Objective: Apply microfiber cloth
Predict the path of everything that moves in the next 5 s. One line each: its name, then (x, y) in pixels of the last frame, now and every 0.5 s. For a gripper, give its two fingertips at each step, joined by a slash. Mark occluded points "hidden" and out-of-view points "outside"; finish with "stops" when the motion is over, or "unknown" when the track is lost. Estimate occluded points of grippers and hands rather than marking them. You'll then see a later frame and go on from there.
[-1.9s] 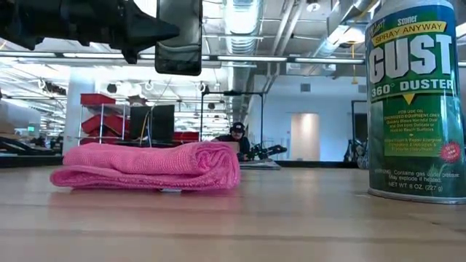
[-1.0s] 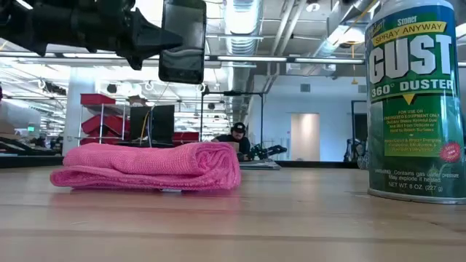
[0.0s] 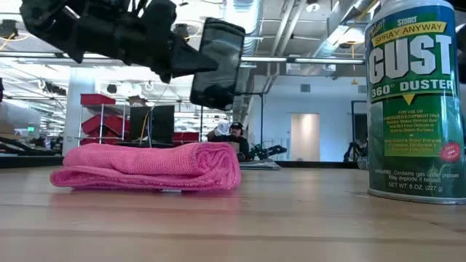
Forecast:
black smartphone: (218, 64) (219, 68) (220, 69) (220, 69) (220, 69) (220, 69) (220, 69) (219, 64) (216, 55) (214, 44) (217, 39)
green air duster can: (415, 95) (400, 94) (373, 92) (341, 91) (320, 92) (287, 91) (262, 91) (255, 92) stops
pink microfiber cloth: (148, 167) (148, 167) (148, 167) (148, 167) (148, 167) (147, 167) (143, 167) (138, 167) stops
left gripper: (218, 65)/(215, 66) (221, 69)/(218, 69) (221, 70)/(219, 71) (221, 69)/(218, 71) (221, 69)/(218, 71) (221, 69)/(218, 71) (221, 69)/(218, 71) (220, 66)/(217, 67) (216, 60)/(214, 60) (207, 45)/(208, 47) (207, 43)/(208, 39)
right gripper: outside (404, 82)/(400, 36) (382, 82)/(378, 35) (348, 84)/(344, 35) (327, 86)/(322, 35) (297, 77)/(290, 28) (271, 69)/(264, 21) (259, 51)/(256, 11) (254, 32)/(254, 4) (248, 40)/(249, 10) (242, 45)/(244, 16)

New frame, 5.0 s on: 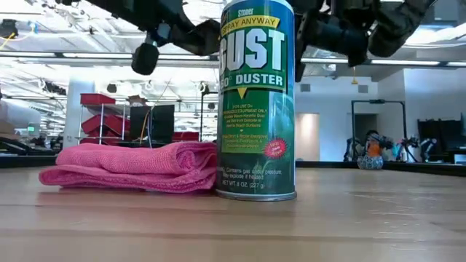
black smartphone: (217, 39) (222, 27) (222, 20) (222, 20) (222, 19) (221, 17) (220, 16) (220, 16) (219, 15) (218, 13) (218, 25)
left gripper: (207, 43)/(208, 39) (218, 29)/(219, 23) (218, 25)/(220, 20) (219, 26)/(220, 20) (217, 25)/(220, 18) (214, 22)/(221, 13) (211, 21)/(222, 9) (208, 23)/(219, 10) (204, 23)/(217, 10) (202, 18)/(216, 7) (195, 36)/(199, 23)
right gripper: (242, 45)/(244, 16) (239, 35)/(242, 10) (237, 31)/(240, 9) (236, 26)/(238, 15) (234, 24)/(236, 17) (232, 22)/(233, 16) (229, 21)/(230, 15) (227, 21)/(229, 15) (225, 20)/(227, 14) (224, 19)/(226, 13) (220, 29)/(221, 23)

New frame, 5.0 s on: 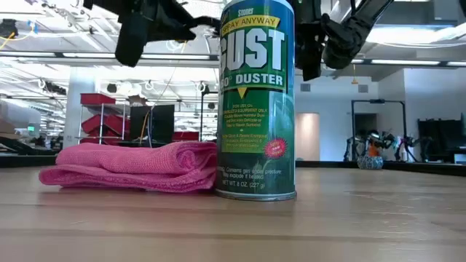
black smartphone: (218, 25) (216, 38) (217, 41) (217, 36) (219, 39) (224, 49) (227, 66) (226, 64) (224, 55) (225, 60) (226, 65)
left gripper: (195, 36)/(199, 23) (186, 47)/(190, 31) (188, 52)/(194, 35) (189, 44)/(193, 25) (186, 43)/(188, 24) (193, 43)/(186, 23) (216, 8)/(210, 4) outside (214, 0)/(204, 0) outside outside
right gripper: (220, 29)/(221, 23) (215, 41)/(216, 36) (215, 45)/(216, 39) (216, 39)/(217, 33) (219, 42)/(221, 37) (225, 51)/(228, 47) (230, 66)/(233, 64) (230, 66)/(233, 64) (229, 61)/(232, 59) (229, 64)/(232, 62) (230, 68)/(233, 65)

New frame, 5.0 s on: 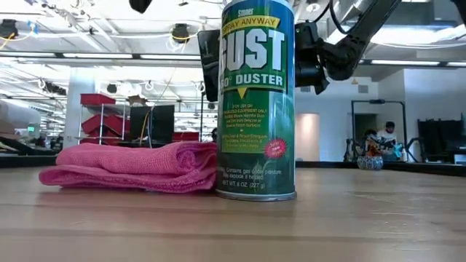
black smartphone: (226, 65) (226, 65) (226, 66) (233, 63) (244, 58) (251, 55) (251, 55) (251, 54) (253, 58) (255, 62) (256, 66)
right gripper: (230, 68)/(233, 65) (230, 68)/(233, 66) (230, 68)/(233, 66) (236, 68)/(239, 66) (245, 66)/(248, 65) (251, 65)/(253, 64) (251, 65)/(253, 64) (251, 65)/(253, 63) (253, 69)/(255, 67) (255, 74)/(257, 72) (256, 78)/(258, 76)

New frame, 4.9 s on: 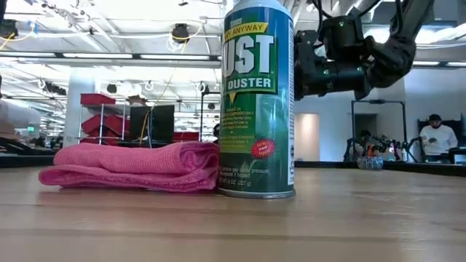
black smartphone: (256, 66) (256, 65) (261, 68) (264, 67) (270, 70) (281, 66) (288, 60) (292, 59) (294, 57) (296, 58) (298, 58)
green air duster can: (257, 95) (257, 95) (262, 95) (268, 96) stops
right gripper: (256, 78)/(258, 76) (256, 77)/(258, 76) (261, 80)/(264, 78) (264, 79)/(266, 78) (270, 84)/(272, 82) (281, 82)/(283, 81) (288, 76)/(290, 75) (291, 76)/(293, 74) (293, 74)/(296, 73) (295, 75)/(297, 74) (297, 76)/(299, 74)

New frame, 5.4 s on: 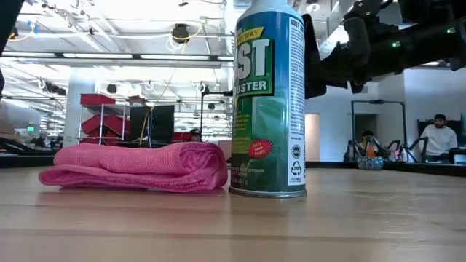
black smartphone: (299, 59) (300, 60) (300, 60) (303, 61) (317, 59) (338, 53) (344, 46) stops
right gripper: (299, 76)/(301, 75) (299, 78)/(301, 76) (299, 78)/(301, 76) (303, 78)/(305, 77) (316, 77)/(319, 75) (336, 72)/(340, 71) (343, 64)/(347, 63) stops

